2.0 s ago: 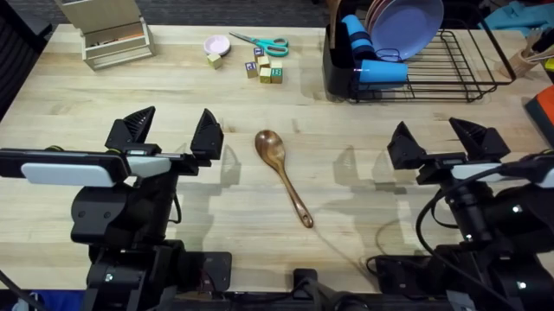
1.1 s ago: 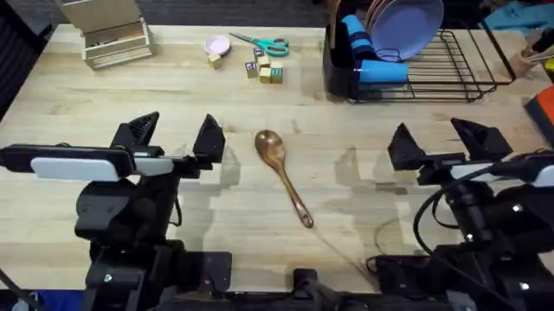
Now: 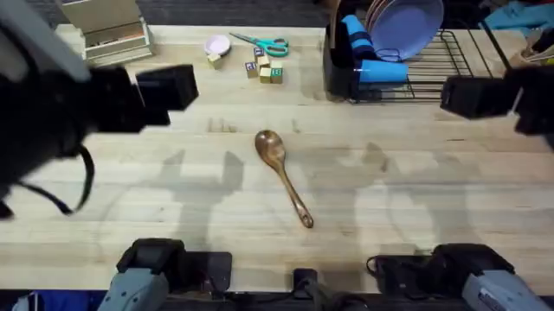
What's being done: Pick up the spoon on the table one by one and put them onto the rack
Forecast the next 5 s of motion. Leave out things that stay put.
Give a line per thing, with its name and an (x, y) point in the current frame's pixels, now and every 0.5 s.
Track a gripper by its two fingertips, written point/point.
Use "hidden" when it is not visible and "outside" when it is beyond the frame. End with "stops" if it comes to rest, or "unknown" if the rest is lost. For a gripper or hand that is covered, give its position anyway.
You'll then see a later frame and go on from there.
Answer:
wooden spoon: (282, 174) (282, 174) (282, 174) (282, 174) (282, 174) (282, 174) (282, 174) (282, 174) (282, 174) (282, 174) (285, 161)
left gripper: (145, 76)/(194, 76) (180, 60)/(201, 57) (180, 60)/(201, 57) (180, 60)/(201, 57) (180, 60)/(201, 57) (180, 60)/(202, 57) (189, 64)/(205, 56) (193, 67)/(205, 55) (182, 64)/(193, 51) stops
right gripper: (443, 88)/(485, 86) (419, 84)/(441, 82) (410, 86)/(431, 84) (332, 107)/(357, 102) (292, 138)/(319, 130) (287, 133)/(313, 128) (277, 167)/(309, 152) (269, 193)/(305, 171) (267, 192)/(304, 173) (276, 187)/(300, 175) (283, 173)/(301, 164)

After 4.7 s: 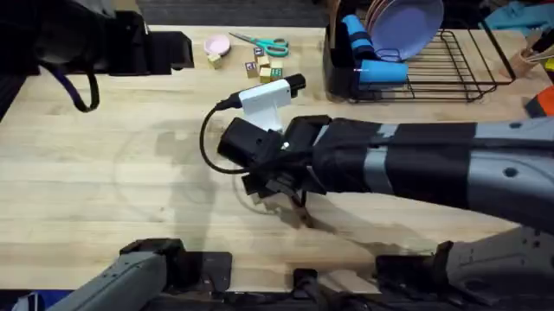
wooden spoon: (282, 174) (287, 153) (293, 132) (298, 111) (320, 72) (342, 33) (357, 7) (351, 22) (348, 32) stops
right gripper: (280, 186)/(299, 176) (286, 164)/(302, 157) (292, 143)/(305, 137) (299, 122)/(308, 117) (320, 80)/(329, 78) (341, 39)/(350, 39) (355, 10)/(364, 13) (350, 24)/(359, 27) (346, 36)/(356, 40) (343, 45)/(358, 44) (340, 53)/(363, 47)

